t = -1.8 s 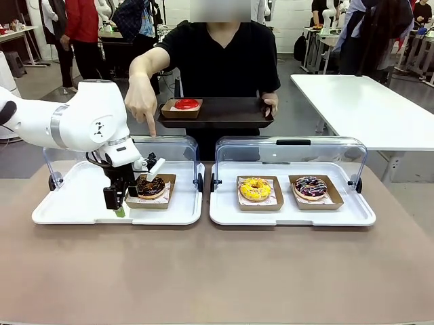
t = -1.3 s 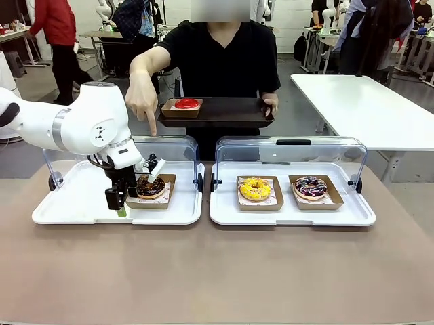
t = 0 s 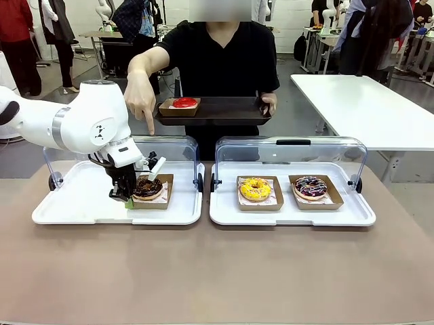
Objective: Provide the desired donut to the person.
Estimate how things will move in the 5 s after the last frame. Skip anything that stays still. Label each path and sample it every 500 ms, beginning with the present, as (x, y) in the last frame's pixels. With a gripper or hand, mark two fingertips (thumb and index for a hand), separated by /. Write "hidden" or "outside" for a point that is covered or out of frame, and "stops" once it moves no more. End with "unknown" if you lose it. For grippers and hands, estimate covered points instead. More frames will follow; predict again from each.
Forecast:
chocolate donut in cardboard box: (149, 190) (140, 191) (135, 177) (130, 153) (126, 128) (125, 118) (125, 118) (142, 109) (171, 94) (200, 88) (217, 96)
red donut in cardboard box: (180, 106) (180, 106) (179, 107) (176, 107) (173, 108) (169, 112) (166, 115) (164, 116) (162, 116) stops
dark brown serving tray: (213, 111) (214, 111) (214, 112) (212, 113) (210, 114) (207, 118) (204, 122) (204, 123) (203, 123) stops
human hand on the left: (151, 113)/(152, 134) (148, 96)/(144, 105) (147, 91)/(141, 96) (149, 94)/(143, 100) (150, 98)/(144, 103) (145, 101)/(139, 107) (141, 103)/(135, 110) (140, 104)/(134, 111) stops
human hand on the right: (262, 100)/(264, 114) (264, 100)/(265, 114) (264, 101)/(265, 115) (264, 101)/(265, 116) (264, 102)/(265, 117) (267, 105)/(268, 122) (271, 109)/(269, 126) stops
robot's left gripper: (130, 207)/(130, 207) (121, 207)/(122, 207) (98, 188)/(99, 188) (100, 145)/(100, 144) (95, 132)/(96, 132) (92, 128)/(93, 128) (94, 129)/(94, 129) (94, 129)/(94, 128) (116, 114)/(116, 114) (183, 98)/(183, 97) (196, 102)/(196, 102)

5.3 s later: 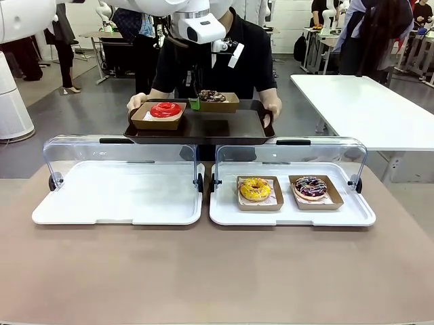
chocolate donut in cardboard box: (214, 101) (214, 112) (214, 113) (213, 115) (212, 116) (209, 115) (214, 109) (231, 102) (258, 96) (295, 88) (313, 89)
red donut in cardboard box: (159, 114) (159, 115) (158, 115) (157, 116) (156, 116) (154, 115) (161, 110) (182, 104) (219, 100) (276, 97) (311, 100)
dark brown serving tray: (199, 121) (199, 122) (199, 122) (198, 122) (197, 122) (196, 121) (202, 116) (222, 109) (252, 102) (294, 94) (317, 96)
human hand on the left: (137, 104)/(130, 112) (137, 104)/(130, 112) (136, 105)/(130, 113) (136, 105)/(129, 113) (135, 105)/(128, 113) (133, 105)/(126, 113) (139, 101)/(133, 110) (158, 99)/(157, 112) (197, 97)/(200, 108) (257, 97)/(265, 106) (303, 103)/(308, 110)
human hand on the right: (269, 108)/(265, 126) (269, 108)/(265, 126) (267, 108)/(264, 126) (266, 108)/(263, 127) (264, 107)/(262, 126) (262, 106)/(260, 125) (262, 101)/(262, 118) (270, 95)/(274, 108) (288, 87)/(295, 98) (302, 79)/(315, 82) (306, 79)/(315, 82)
robot's left gripper: (196, 108)/(196, 108) (197, 119)/(197, 119) (194, 125)/(200, 114) (195, 124)/(202, 111) (194, 124)/(202, 109) (189, 116)/(199, 102) (107, 108)/(128, 89) (39, 138)/(63, 115) (28, 150)/(49, 129) stops

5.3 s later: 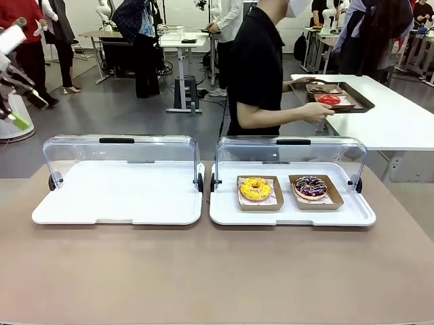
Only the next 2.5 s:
chocolate donut in cardboard box: (323, 89) (342, 102) (358, 107) (366, 112) stops
red donut in cardboard box: (332, 102) (357, 113) (374, 120) (382, 125) stops
dark brown serving tray: (331, 97) (352, 108) (367, 113) (375, 119) stops
human hand on the left: (330, 106)/(334, 113) (357, 118)/(361, 124) (379, 128)/(382, 135) (389, 131)/(397, 139) (387, 132)/(393, 139) (387, 132)/(392, 139)
human hand on the right: (309, 79)/(315, 81) (321, 89)/(328, 90) (338, 96)/(343, 97) (347, 101)/(352, 102) stops
robot's left gripper: (29, 131)/(46, 111) (7, 130)/(25, 113) outside/(7, 124) stops

